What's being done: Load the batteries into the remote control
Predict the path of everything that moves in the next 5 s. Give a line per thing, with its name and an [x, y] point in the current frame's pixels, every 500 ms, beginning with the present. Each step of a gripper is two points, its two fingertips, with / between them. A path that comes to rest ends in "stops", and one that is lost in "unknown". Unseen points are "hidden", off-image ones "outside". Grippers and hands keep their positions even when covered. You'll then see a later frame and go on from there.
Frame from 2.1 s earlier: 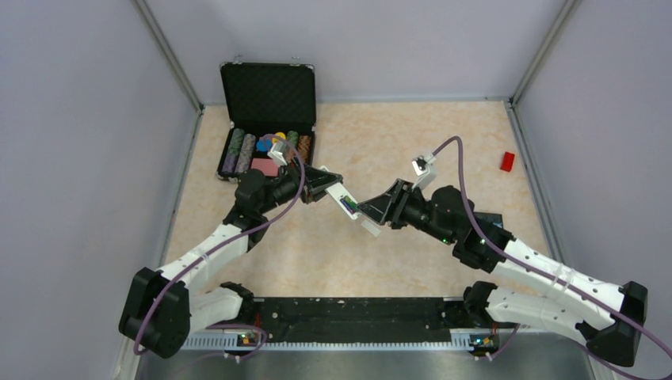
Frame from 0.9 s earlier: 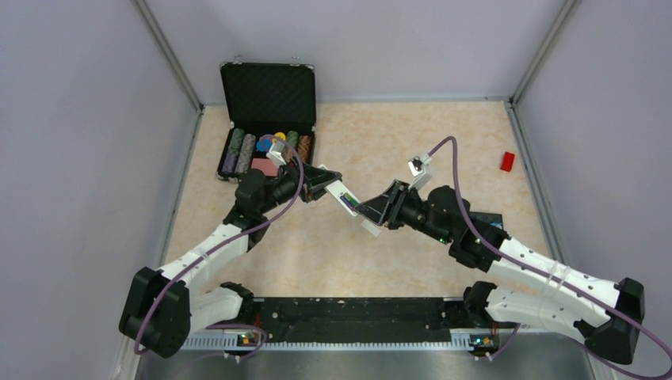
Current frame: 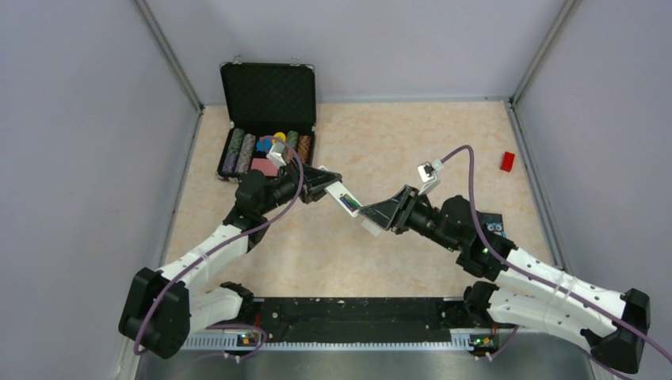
white remote control: [339, 191] [338, 193] [336, 194] [336, 195] [323, 209] [316, 213] stops
green battery: [350, 202] [349, 203] [350, 206] [375, 273] [384, 274] hidden hidden [398, 250] [398, 254] [402, 260] [403, 261]
robot's left gripper: [341, 178]/[340, 174] [340, 180]/[340, 176] [338, 181]/[338, 177] [337, 181]/[337, 178] [322, 198]/[325, 195] [314, 200]/[317, 197] [311, 202]/[314, 199] stops
robot's right gripper: [361, 208]/[365, 209] [358, 208]/[362, 209] [355, 209]/[359, 210] [357, 211]/[362, 212] [371, 245]/[382, 242] [382, 284]/[392, 277] [378, 274]/[378, 273] [399, 245]/[399, 245] [402, 251]/[402, 252] [402, 235]/[413, 244] [391, 234]/[398, 220]

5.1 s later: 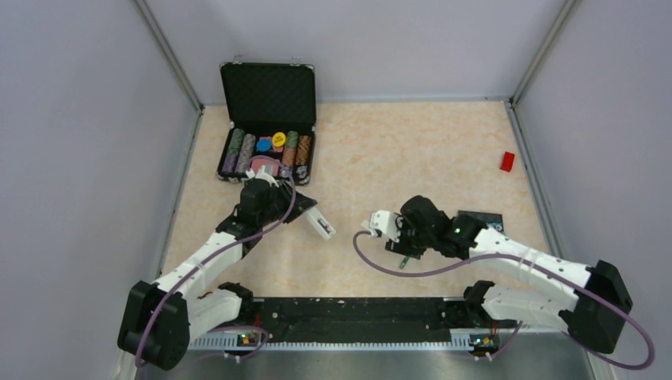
white remote control: [313, 216] [309, 213] [305, 210] [304, 208] [305, 209] [313, 212] [324, 217] [332, 224] stops
green battery: [403, 261] hidden hidden hidden hidden hidden [357, 227] [352, 238] stops
robot's left gripper: [311, 204]/[315, 201] [307, 202]/[310, 199] [303, 198]/[306, 195] [301, 196]/[304, 193] [303, 198]/[306, 195] [304, 198]/[307, 195] [322, 204]/[324, 201] [338, 211]/[339, 209] stops
robot's right gripper: [401, 247]/[404, 233] [412, 266]/[411, 251] [410, 268]/[407, 254] [402, 261]/[400, 254] [401, 263]/[399, 258] [394, 258]/[393, 257] [360, 220]/[360, 220] [348, 242]/[348, 242] [347, 239]/[347, 239] [344, 240]/[346, 239] [342, 235]/[350, 232]

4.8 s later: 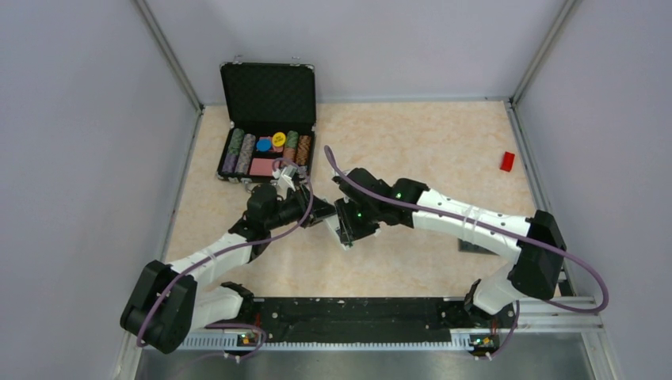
white remote control: [334, 225] [335, 224] [336, 208] [333, 203] [333, 200] [333, 198] [333, 198] [333, 198] [331, 197] stops
green battery: [348, 240] [350, 237] [350, 220] [347, 213] [346, 209] [345, 207] [345, 207] [345, 207] [344, 207] [340, 206] [337, 206]
robot's left gripper: [337, 211]/[340, 209] [338, 210]/[340, 207] [338, 194]/[338, 191] [334, 188]/[335, 184] [333, 187]/[333, 183] [333, 185]/[333, 180] stops
robot's right gripper: [342, 240]/[348, 237] [343, 228]/[356, 225] [363, 222]/[376, 223] [356, 209]/[366, 211] [354, 209]/[363, 210] [351, 210]/[360, 211] [349, 212]/[357, 213] [354, 207]/[361, 207] [353, 208]/[356, 208] [351, 208]/[354, 208] [346, 209]/[349, 210]

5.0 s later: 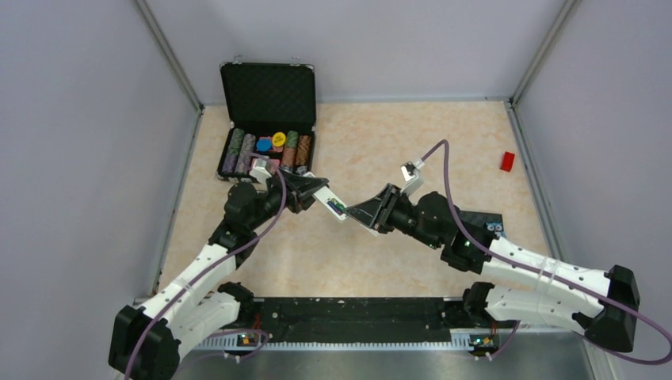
white remote control: [326, 196] [324, 205] [322, 209] [307, 215] [304, 223] [304, 224] [307, 222] [309, 218] [293, 214] [259, 210] [196, 220]
green battery: [337, 206] [335, 215] [333, 221] [317, 225] [315, 233] [316, 233] [318, 231] [320, 227] [304, 222] [271, 216] [208, 221]
robot's left gripper: [328, 184]/[328, 180] [326, 189]/[327, 187] [324, 193]/[326, 191] [302, 201]/[305, 198] [298, 213]/[301, 210] [300, 211]/[304, 208] [303, 208]/[306, 205] [305, 204]/[308, 202] [303, 199]/[307, 197] [252, 198]/[257, 195] [171, 213]/[175, 207]
robot's right gripper: [346, 209]/[349, 210] [341, 216]/[344, 217] [349, 210]/[362, 212] [365, 227]/[381, 223] [371, 237]/[382, 228] [374, 236]/[383, 228] [377, 233]/[381, 230] [370, 223]/[374, 220] [361, 223]/[366, 220] [322, 230]/[331, 223] [266, 238]/[277, 225]

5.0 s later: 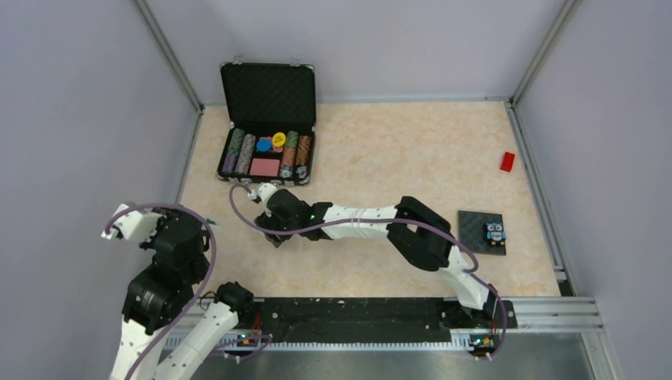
white remote control: [196, 219] [184, 223] [196, 223] [220, 218] [235, 214] [238, 213] [247, 213] [278, 210] [310, 205] [318, 209] [320, 210]
green battery: [209, 220] [195, 223] [206, 223] [231, 221] [245, 218] [248, 218] [257, 218] [288, 217] [318, 215] [325, 219] [326, 220]
robot's left gripper: [173, 212]/[177, 206] [155, 218]/[159, 211] [173, 215]/[177, 209] [202, 206]/[207, 201] [220, 203]/[225, 199] [223, 202]/[228, 198] [228, 203]/[233, 199] [268, 197]/[273, 195] [308, 187]/[312, 187] [324, 193]/[328, 194] [321, 191]/[325, 192]
robot's right gripper: [267, 239]/[279, 225] [259, 237]/[265, 228] [278, 241]/[280, 237] [333, 264]/[335, 259] [341, 272]/[348, 259] [345, 269]/[349, 261] [347, 266]/[350, 261] [357, 257]/[361, 253] [353, 245]/[357, 241] [342, 233]/[347, 230] [336, 230]/[342, 227]

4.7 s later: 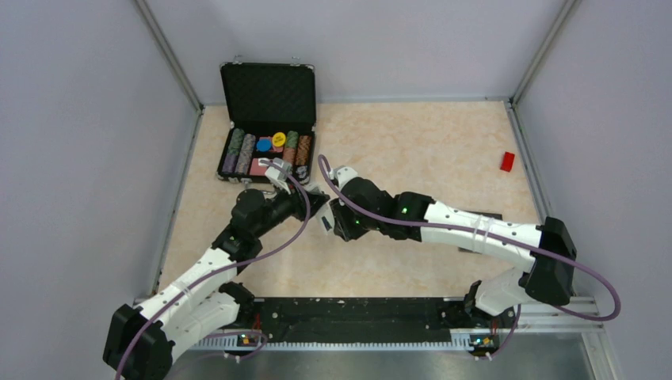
white remote control: [321, 211] [319, 209] [320, 209] [320, 210] [321, 211] [321, 211] [320, 214] [318, 223] [317, 232] [313, 236] [308, 240]
green battery: [328, 222] [324, 219] [325, 220] [326, 222] [326, 223] hidden hidden [327, 232] [328, 238] [324, 239] [320, 241]
robot's left gripper: [324, 193]/[328, 195] [319, 191]/[323, 192] [320, 191]/[325, 192] [322, 193]/[326, 194] [324, 194]/[328, 196] [324, 196]/[328, 197] [318, 195]/[323, 195] [315, 214]/[319, 213] [313, 218]/[315, 215] [309, 223]/[311, 220] [298, 236]/[303, 222]
robot's right gripper: [337, 229]/[342, 226] [336, 231]/[341, 228] [335, 234]/[340, 230] [335, 234]/[341, 230] [335, 234]/[340, 231] [333, 232]/[338, 229] [333, 231]/[339, 228] [385, 257]/[394, 254] [389, 266]/[397, 264] [392, 270]/[400, 268] [392, 275]/[400, 272]

